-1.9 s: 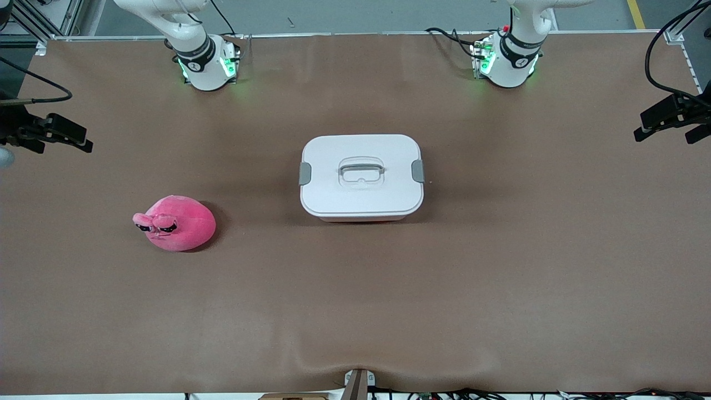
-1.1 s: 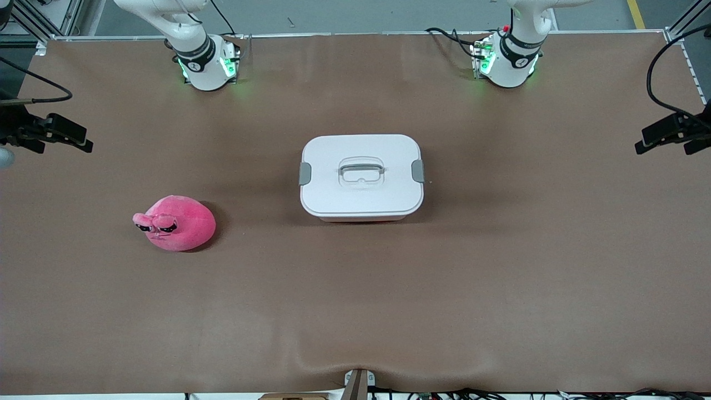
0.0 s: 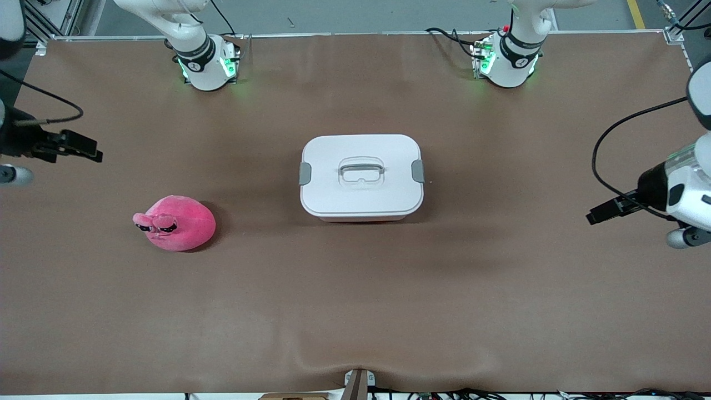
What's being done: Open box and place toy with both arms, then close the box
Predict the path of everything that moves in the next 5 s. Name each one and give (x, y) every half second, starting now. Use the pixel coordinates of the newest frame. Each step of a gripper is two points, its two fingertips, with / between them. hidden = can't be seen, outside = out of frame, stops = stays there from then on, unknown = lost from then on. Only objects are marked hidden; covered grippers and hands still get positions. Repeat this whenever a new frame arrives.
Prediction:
robot's left gripper: (591, 221)/(627, 208) (560, 229)/(590, 209) (534, 230)/(560, 204) (503, 227)/(521, 194) (471, 229)/(479, 192) (439, 225)/(442, 188) (408, 213)/(407, 178) (384, 195)/(382, 161) (370, 193)/(369, 161) (360, 191)/(358, 160) (358, 184)/(356, 156)
robot's right gripper: (58, 158)/(100, 158) (68, 164)/(109, 163) (65, 170)/(106, 164) (67, 173)/(108, 166) (79, 199)/(119, 192) (105, 213)/(142, 205) (134, 221)/(169, 212) (133, 227)/(167, 212) (139, 225)/(172, 210) (148, 229)/(179, 212) (152, 231)/(182, 213)

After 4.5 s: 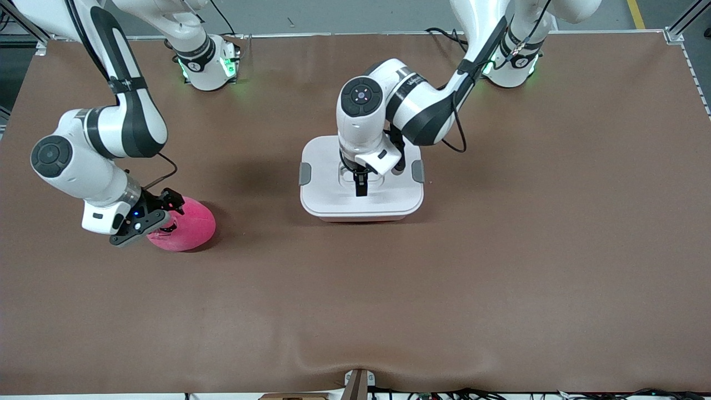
pink plush toy: (177, 223) (177, 223) (177, 223) (179, 221) (177, 227) (168, 238) (181, 240) (198, 232) (207, 217) (241, 199) (274, 184)
white box lid with handle: (361, 176) (361, 176) (361, 176) (361, 176) (361, 174) (361, 171) (360, 168) (375, 169) (420, 180) (459, 190) (486, 199)
robot's left gripper: (360, 190)/(358, 159) (358, 184)/(356, 155) (357, 177)/(356, 158) (362, 170)/(362, 159) (362, 167)/(362, 165) (362, 167)/(362, 164) (360, 162)/(361, 160) (377, 165)/(377, 162) (428, 175)/(428, 172) (466, 185)/(466, 182) (493, 195)/(493, 192)
robot's right gripper: (148, 230)/(179, 212) (153, 231)/(182, 213) (159, 228)/(179, 216) (165, 220)/(178, 211) (165, 219)/(170, 214) (144, 236)/(148, 231) (169, 238)/(170, 232) (192, 217)/(192, 211) (197, 204)/(196, 199) (246, 183)/(243, 178) (281, 165)/(277, 161)

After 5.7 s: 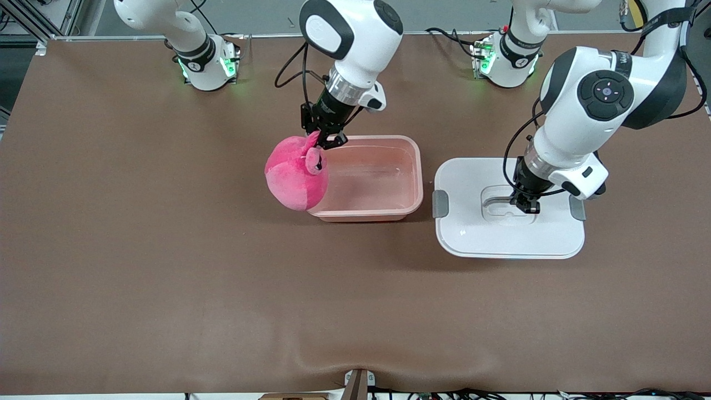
pink plush toy: (297, 172) (314, 175) (330, 177) (347, 180) (348, 180) (348, 180) (348, 180) (348, 180) (348, 180) (348, 180) hidden
white box lid with handle: (509, 208) (511, 208) (512, 209) (514, 209) (490, 205) (466, 201) (444, 198) (423, 197) (401, 195) (383, 188) (372, 183)
robot's left gripper: (514, 203)/(514, 200) (518, 204)/(517, 201) (523, 204)/(522, 202) (520, 204)/(520, 201) (500, 199)/(499, 197) (470, 195)/(470, 193) (447, 193)/(446, 191) (424, 190)/(424, 188) (403, 189)/(403, 187) (384, 183)/(383, 180) (372, 177)/(372, 174)
robot's right gripper: (310, 151)/(306, 146) (326, 149)/(305, 128) (302, 161)/(282, 129) (239, 196)/(235, 158) (160, 219)/(179, 181) (87, 215)/(117, 182) (27, 193)/(69, 167) (43, 169)/(90, 152) (45, 150)/(91, 141) (53, 142)/(98, 140) (45, 141)/(91, 139)

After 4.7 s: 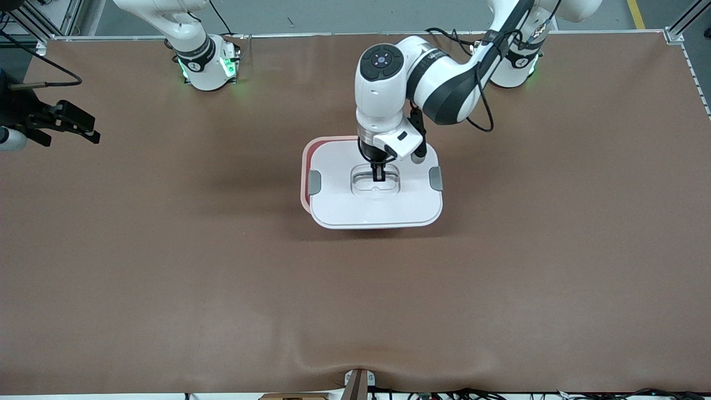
white box lid with handle: (375, 183) (369, 182) (366, 180) (364, 179) stops
robot's left gripper: (377, 178)/(376, 175) (369, 176)/(369, 173) (365, 172)/(364, 170) (365, 173)/(365, 171) (362, 170)/(362, 168) (362, 168)/(362, 166) (362, 168)/(362, 166) (362, 168)/(362, 166) (362, 168)/(362, 166) (361, 176)/(360, 156) (372, 180)/(373, 151)
robot's right gripper: (52, 142)/(97, 139) (41, 141)/(88, 139) (45, 141)/(92, 138) (47, 138)/(93, 135) (58, 138)/(103, 134) (61, 136)/(106, 132) (64, 136)/(109, 132) (66, 136)/(110, 133) (64, 140)/(109, 136) (46, 151)/(92, 148) (45, 149)/(89, 147)

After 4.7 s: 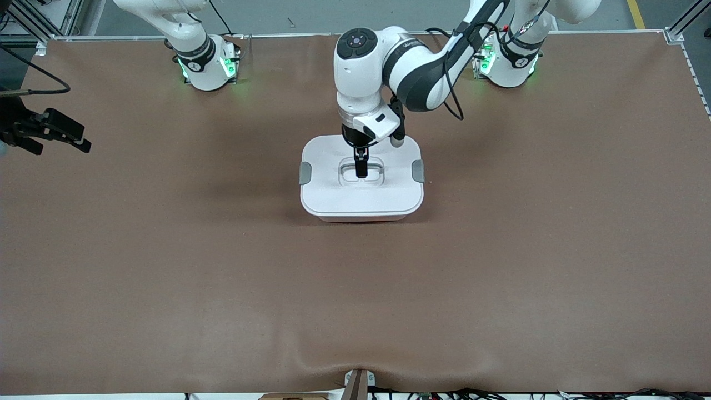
robot's left gripper: (361, 176)/(361, 150) (385, 186)/(386, 156) (418, 210)/(421, 177) (436, 217)/(442, 183) (471, 216)/(479, 181) (482, 218)/(492, 183) (506, 221)/(521, 188) (526, 223)/(546, 191) (570, 217)/(594, 189) (616, 178)/(649, 157) (621, 141)/(664, 130)

